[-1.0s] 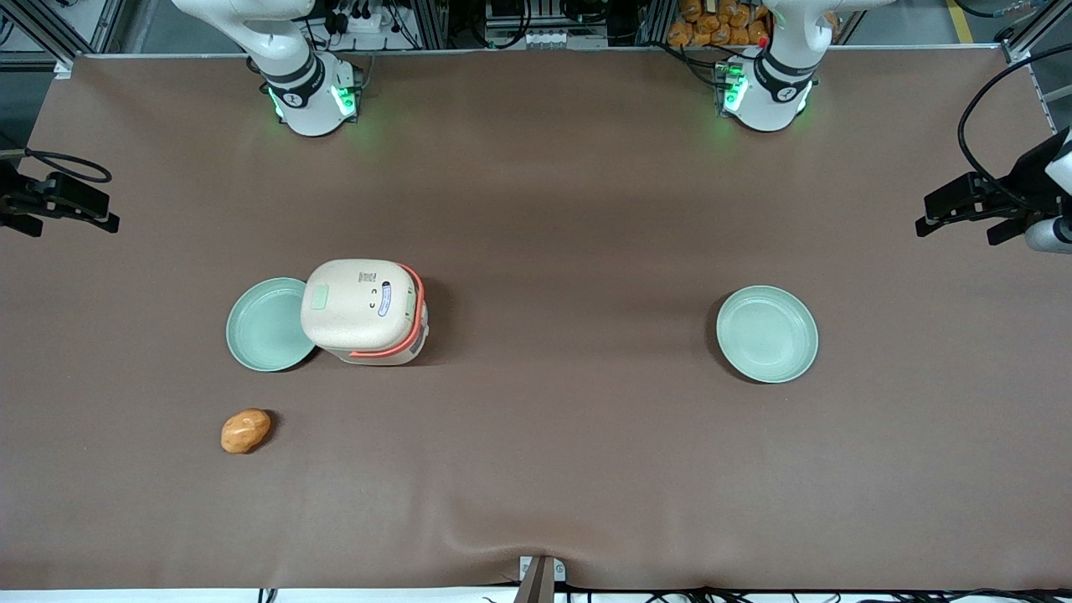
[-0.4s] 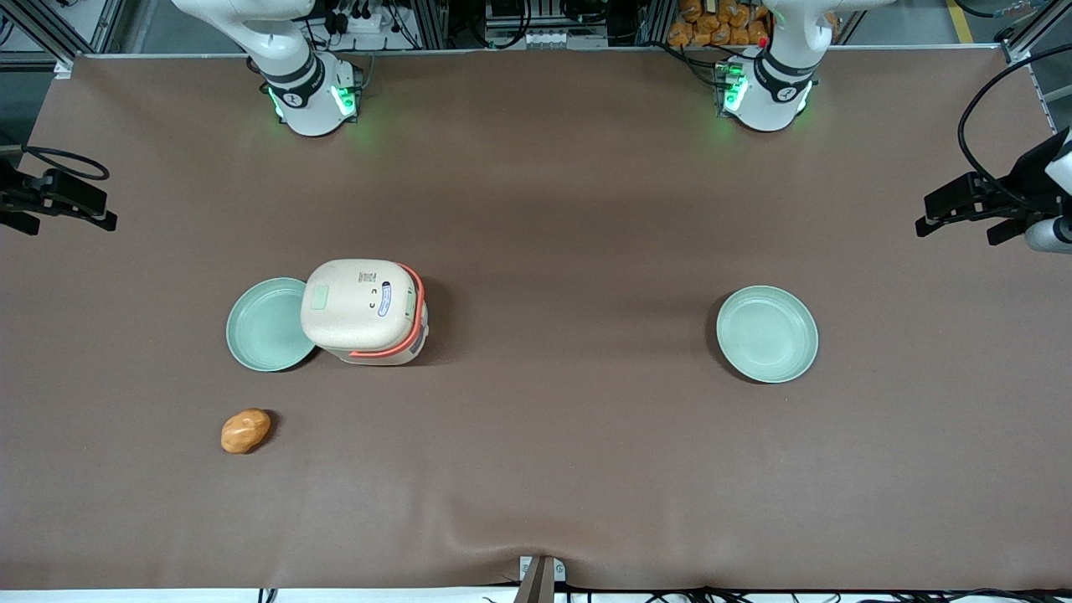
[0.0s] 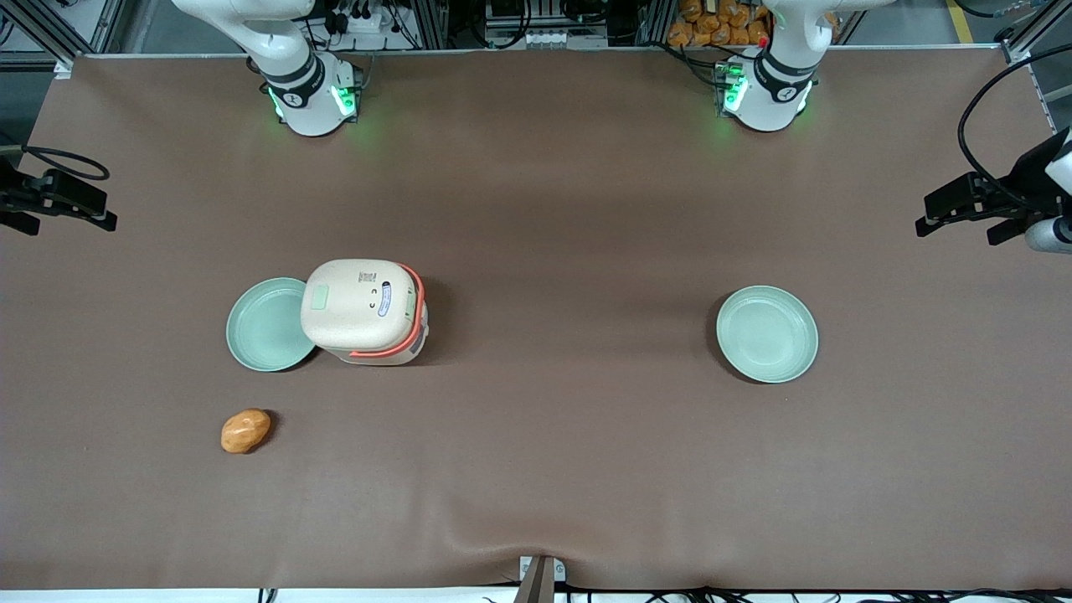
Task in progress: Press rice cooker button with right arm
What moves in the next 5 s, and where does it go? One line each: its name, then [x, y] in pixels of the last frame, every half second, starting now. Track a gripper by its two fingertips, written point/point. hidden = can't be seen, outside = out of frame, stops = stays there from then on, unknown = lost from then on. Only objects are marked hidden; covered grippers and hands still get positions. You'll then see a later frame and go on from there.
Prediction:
gripper: [42, 229]/[113, 225] [40, 240]/[112, 235] [86, 259]/[159, 247] [164, 284]/[222, 270] [240, 289]/[260, 284] [282, 300]/[282, 300] [306, 303]/[307, 303] [313, 301]/[313, 301] [313, 301]/[313, 300] [315, 301]/[316, 300] [309, 309]/[314, 308]

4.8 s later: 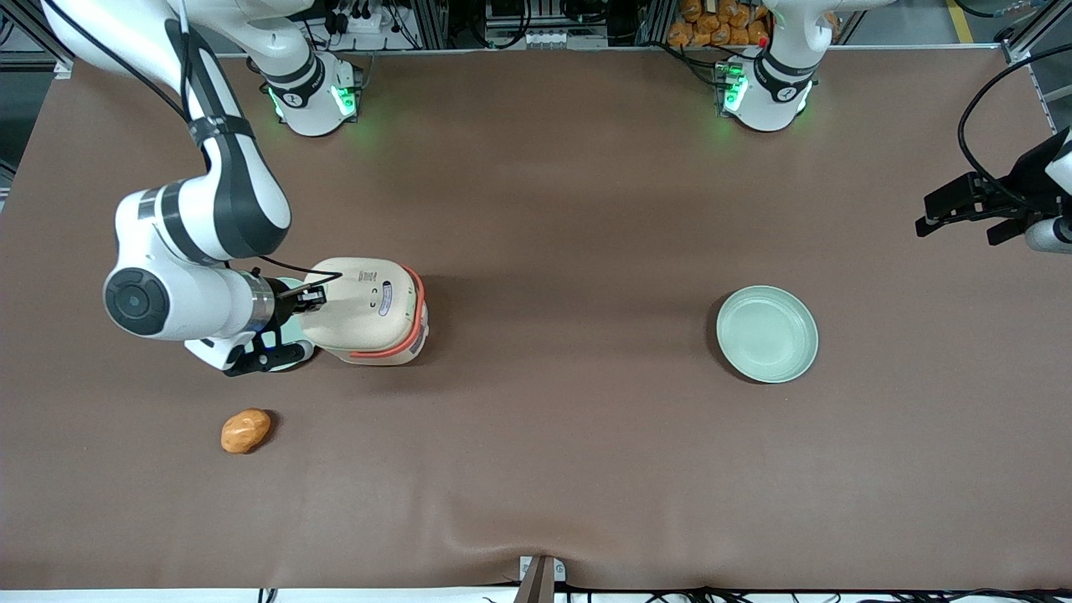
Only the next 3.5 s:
gripper: [313, 304]/[315, 303] [282, 321]/[312, 312] [248, 322]/[304, 305] [173, 272]/[239, 254] [51, 197]/[121, 191] [43, 191]/[115, 188] [53, 199]/[122, 196] [49, 199]/[119, 197]

